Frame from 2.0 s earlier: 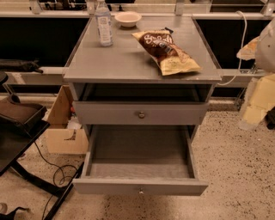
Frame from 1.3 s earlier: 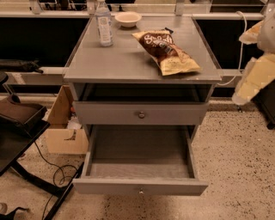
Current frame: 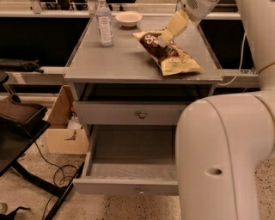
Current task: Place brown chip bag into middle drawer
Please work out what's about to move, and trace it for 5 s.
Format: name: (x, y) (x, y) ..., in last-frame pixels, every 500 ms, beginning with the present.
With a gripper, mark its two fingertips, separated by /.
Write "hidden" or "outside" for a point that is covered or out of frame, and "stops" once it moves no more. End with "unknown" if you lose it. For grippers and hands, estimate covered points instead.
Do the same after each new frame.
brown chip bag: (167, 52) (167, 52) (167, 52) (166, 53) (165, 52) (168, 45) (179, 31) (192, 35) (204, 63) (207, 58) (218, 44)
robot gripper: (161, 44)/(188, 27) (151, 43)/(177, 29) (146, 50)/(172, 35) (147, 60)/(168, 47) (152, 57)/(164, 49) (159, 46)/(169, 40) (171, 30)/(179, 24) (184, 34)/(192, 29) (196, 61)/(204, 55) (198, 57)/(206, 51) (208, 43)/(216, 37)

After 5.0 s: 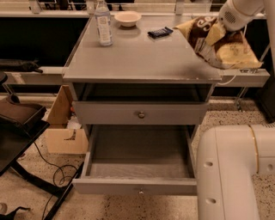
brown chip bag: (218, 44) (229, 39) (239, 35) (252, 54) (270, 77) (267, 83) (259, 92) (248, 99) (249, 112) (249, 125) (249, 129)
robot gripper: (208, 43)/(216, 37) (221, 40)/(227, 34) (235, 37)/(238, 31) (252, 55)/(254, 48) (273, 79)/(272, 72) (270, 85)/(269, 78) (263, 93)/(261, 86) (252, 101)/(251, 93) (252, 114)/(250, 106) (251, 127)/(249, 118) (251, 131)/(249, 122)

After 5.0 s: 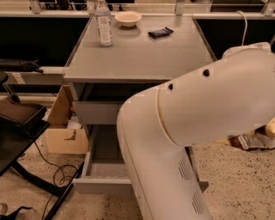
brown chip bag: (249, 129) (254, 135) hidden hidden (211, 157) (197, 154) (191, 151) (176, 145) (165, 144) (157, 144) (156, 145)
robot gripper: (251, 131)/(249, 122) (254, 142)/(253, 133) (254, 157)/(254, 148) (233, 161)/(231, 151) (211, 157)/(208, 147) (197, 154)/(194, 144) (192, 152)/(188, 141) (177, 146)/(173, 136) (166, 145)/(162, 136) (158, 145)/(154, 136) (158, 146)/(154, 137)

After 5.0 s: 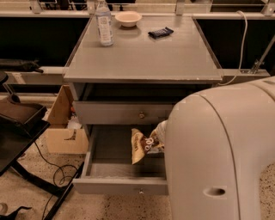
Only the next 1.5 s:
brown chip bag: (156, 145) (156, 146) (156, 154) (156, 163)
robot gripper: (158, 146)/(154, 137) (159, 149)/(152, 134) (160, 156)/(149, 128) (162, 162)/(147, 123)

